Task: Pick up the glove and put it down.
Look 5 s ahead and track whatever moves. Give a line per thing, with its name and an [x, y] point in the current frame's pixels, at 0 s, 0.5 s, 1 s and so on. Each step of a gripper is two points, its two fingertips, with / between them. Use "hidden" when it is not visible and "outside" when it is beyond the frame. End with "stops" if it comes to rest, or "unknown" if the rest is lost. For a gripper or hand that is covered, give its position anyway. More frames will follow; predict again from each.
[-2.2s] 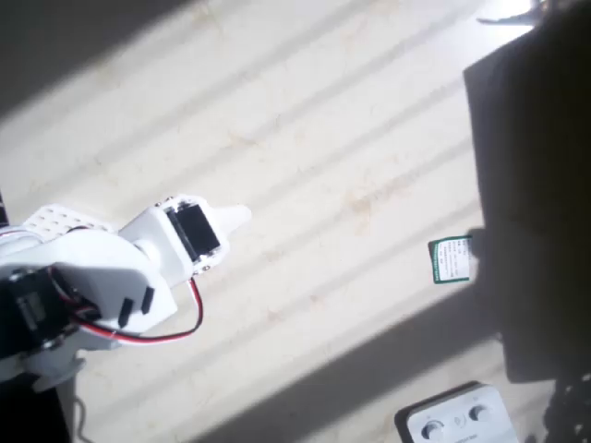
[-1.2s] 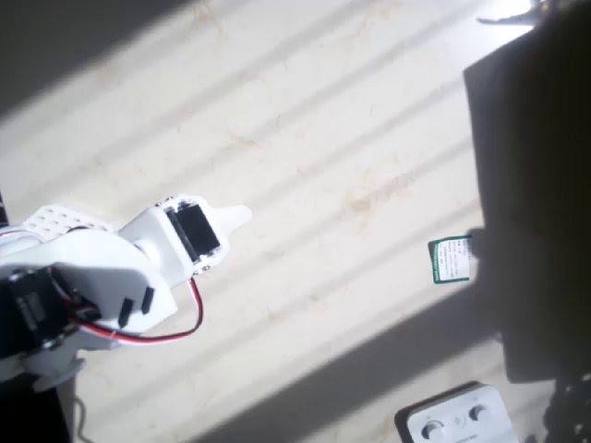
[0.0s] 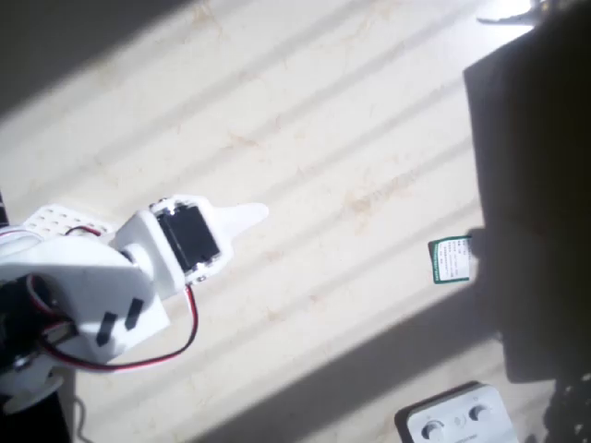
off-white work glove: hidden hidden hidden hidden hidden hidden hidden hidden [545, 78] [527, 222] [477, 283]
gripper: [256, 216]/[257, 216] [308, 187]/[308, 187] outside outside outside outside outside outside [536, 63]/[543, 59] [514, 306]/[520, 306] [436, 304]/[440, 303]

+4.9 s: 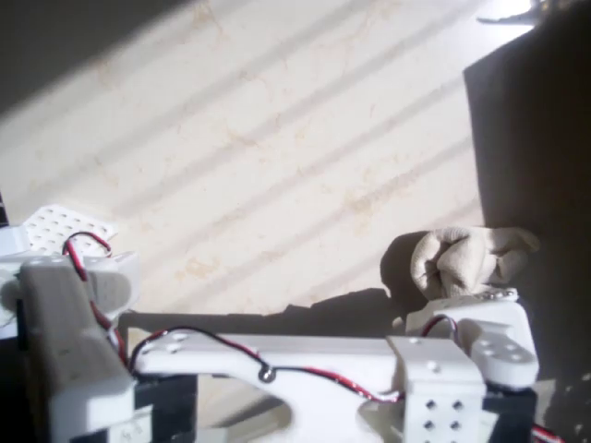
off-white work glove: [477, 283] [477, 281] [488, 271] hidden [488, 271] stops
gripper: [449, 310]/[454, 309] [443, 303]/[449, 302] [459, 311]/[504, 305] [495, 227]/[555, 208] [448, 153]/[493, 132] [420, 159]/[451, 144] [420, 158]/[420, 158] [426, 157]/[426, 157] [436, 160]/[436, 160] [357, 191]/[357, 191] [304, 207]/[304, 207]

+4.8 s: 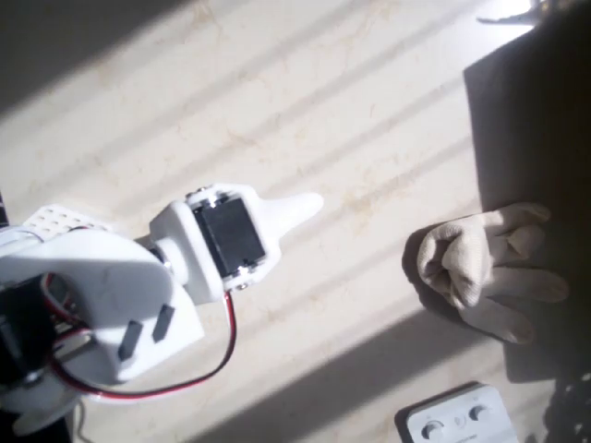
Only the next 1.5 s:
gripper: [315, 204]/[315, 204] [300, 207]/[300, 207] [293, 208]/[293, 208] [244, 222]/[244, 222]

